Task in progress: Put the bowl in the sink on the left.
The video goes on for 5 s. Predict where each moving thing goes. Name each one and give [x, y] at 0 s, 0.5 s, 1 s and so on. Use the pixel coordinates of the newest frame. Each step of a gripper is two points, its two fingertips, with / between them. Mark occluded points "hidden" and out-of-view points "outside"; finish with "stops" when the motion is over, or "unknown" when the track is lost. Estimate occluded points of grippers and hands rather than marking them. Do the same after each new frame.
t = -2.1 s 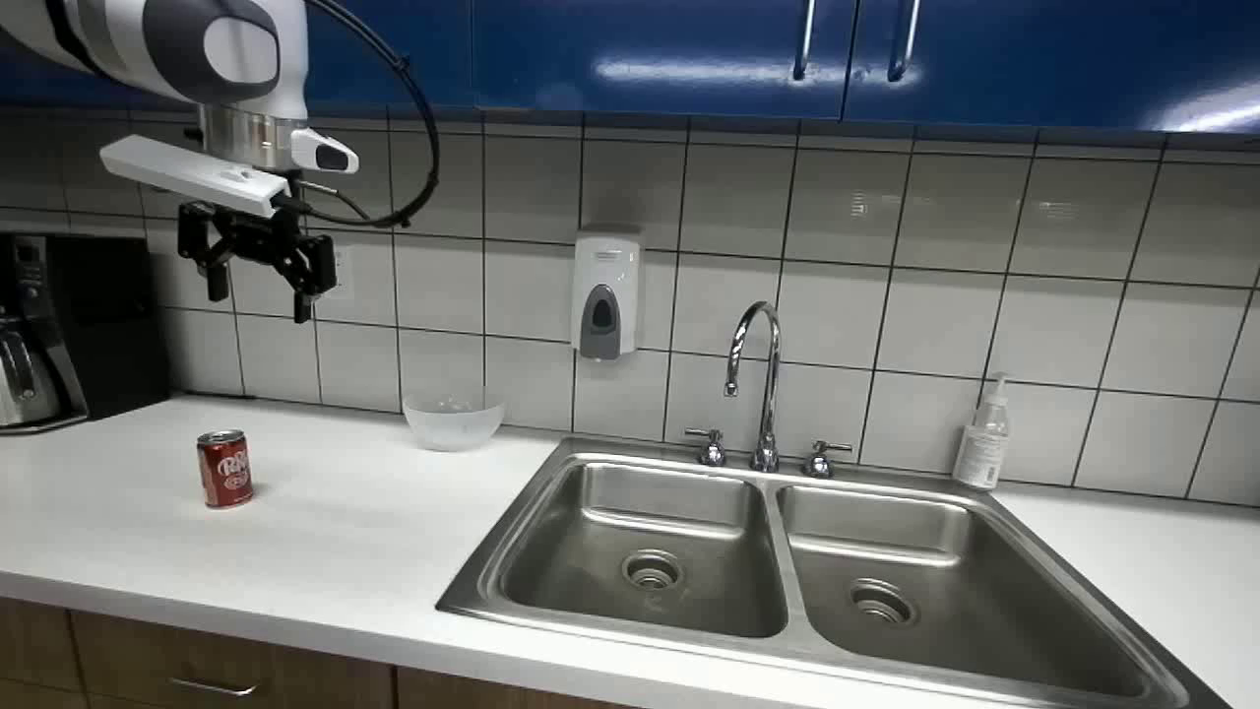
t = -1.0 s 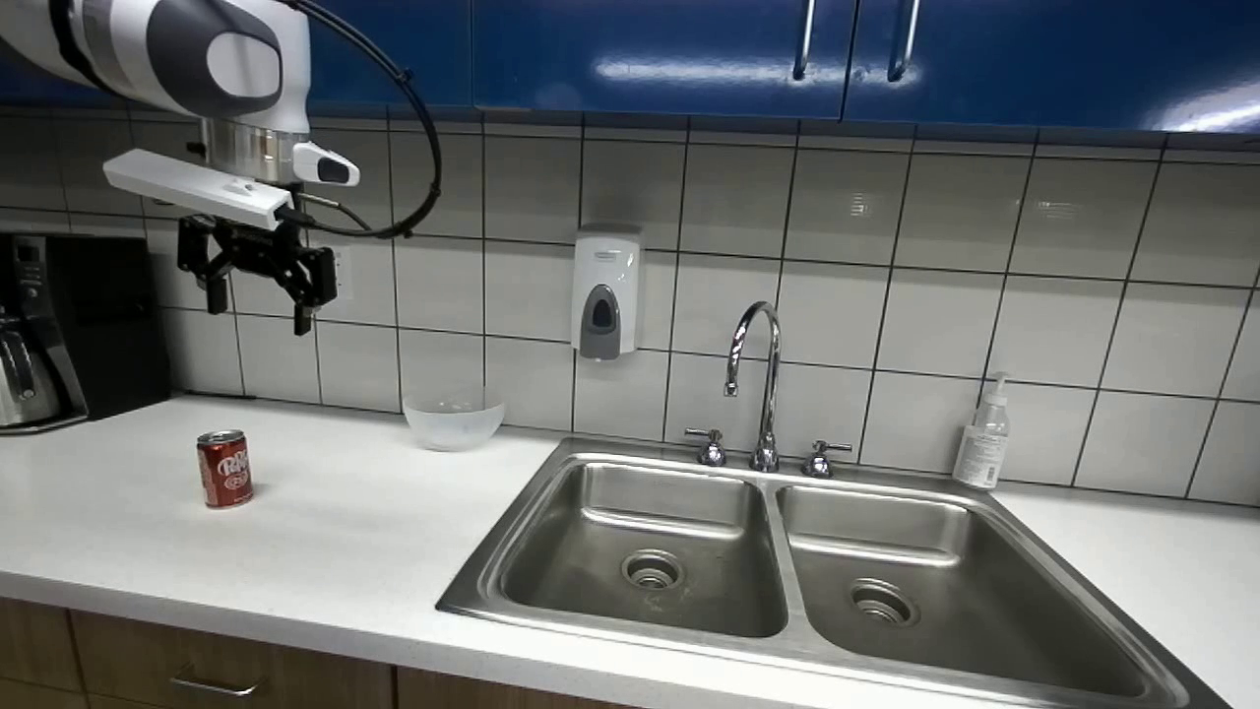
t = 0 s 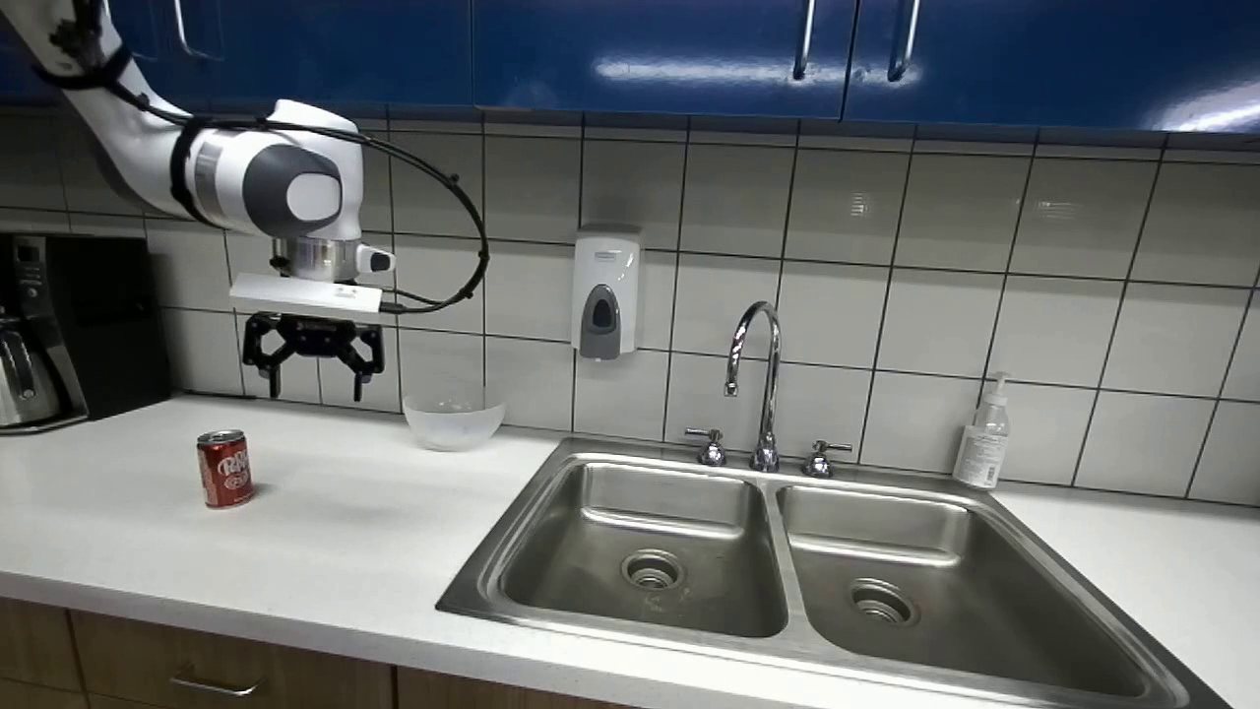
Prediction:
gripper: [355, 398]/[279, 396] [380, 410]/[315, 414] [399, 409]/[343, 418] [414, 396]/[365, 407] [422, 403]/[378, 417] [429, 415]/[387, 430] [429, 420]/[396, 431] [417, 426]/[410, 429] [416, 419]/[413, 419] [406, 419]/[404, 419] [401, 420]/[399, 420]

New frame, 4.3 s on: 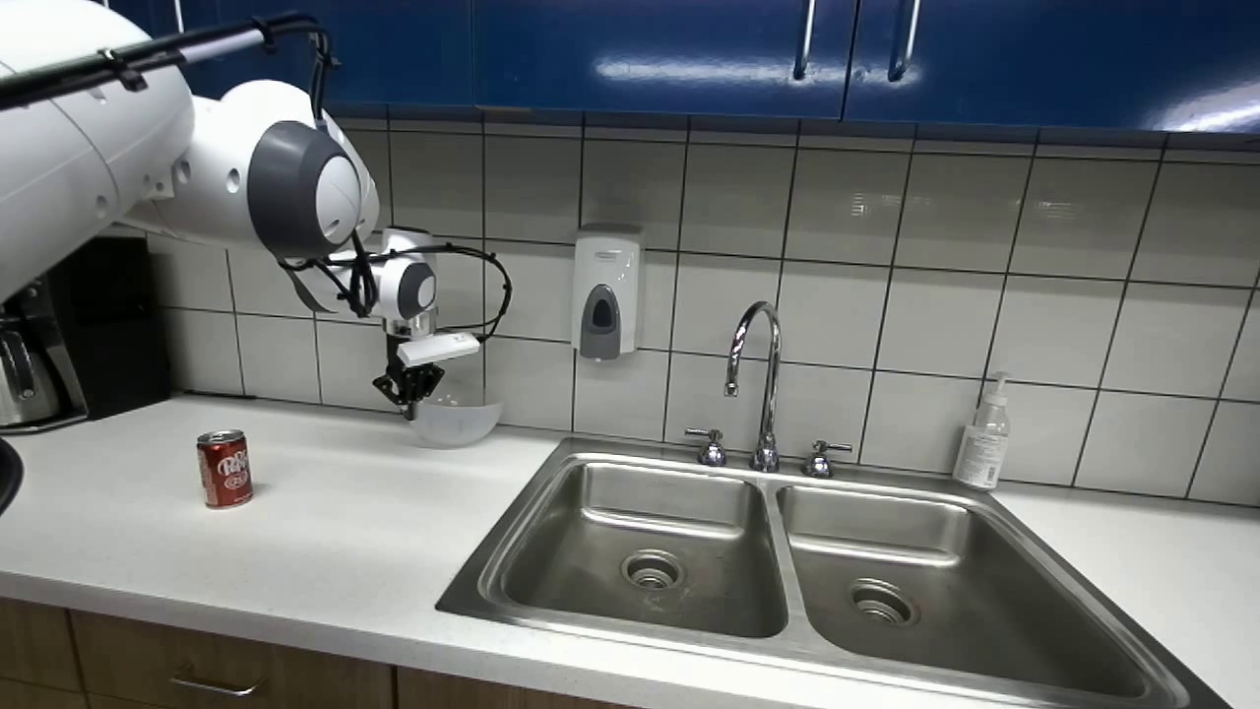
translucent plastic bowl: [451, 416] [445, 420] [439, 424] [437, 425] [444, 418] [456, 418] [483, 424] [523, 428] [569, 440] [611, 458] [647, 484]
gripper: [411, 418]/[409, 419] [403, 420]/[401, 421] [397, 420]/[394, 421] [378, 432]/[375, 433] [370, 424]/[367, 425] [389, 418]/[386, 418] [408, 419]/[405, 420] [463, 418]/[460, 418] [511, 428]/[508, 428] [554, 442]/[551, 442] [590, 467]/[588, 467]

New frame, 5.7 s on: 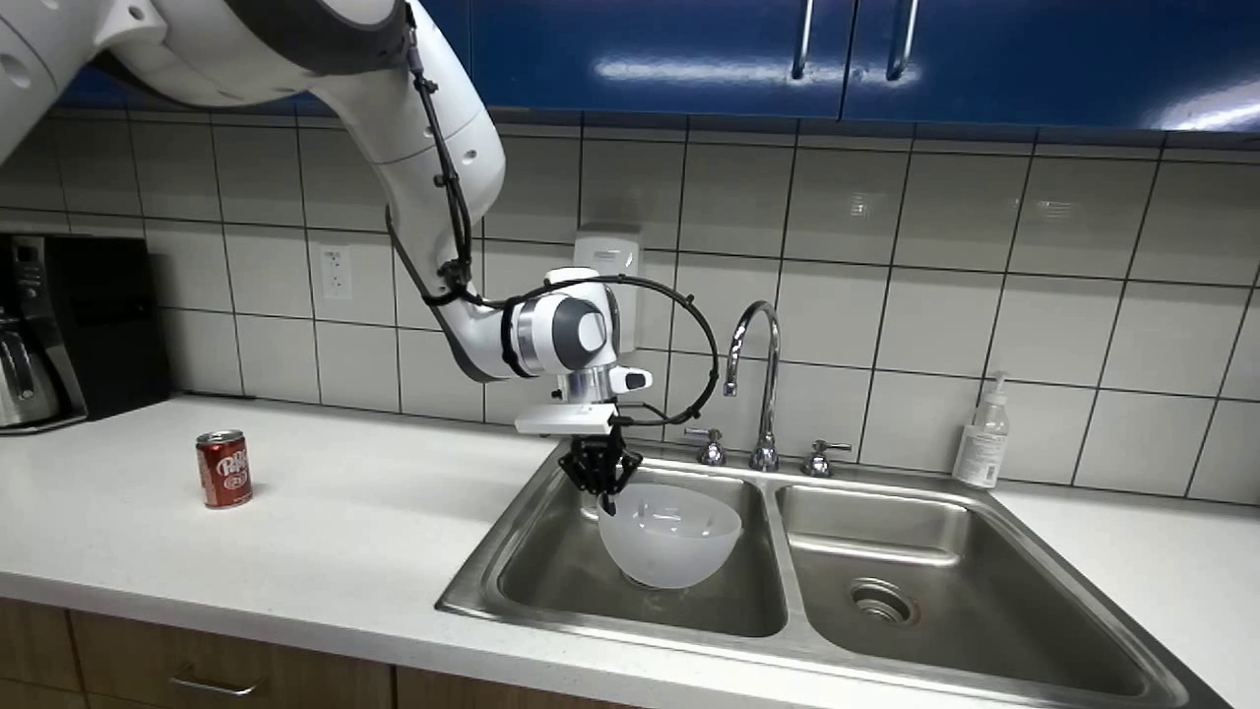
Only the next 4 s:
translucent plastic bowl: [669, 534] [690, 558] [688, 572] [682, 576] stops
gripper: [609, 518]/[606, 518] [632, 541]/[629, 540] [632, 556]/[630, 555] [624, 556]/[622, 556] [632, 548]/[607, 545] [640, 527]/[593, 522] [651, 476]/[604, 471] [630, 439]/[582, 433] [571, 437]/[518, 431]

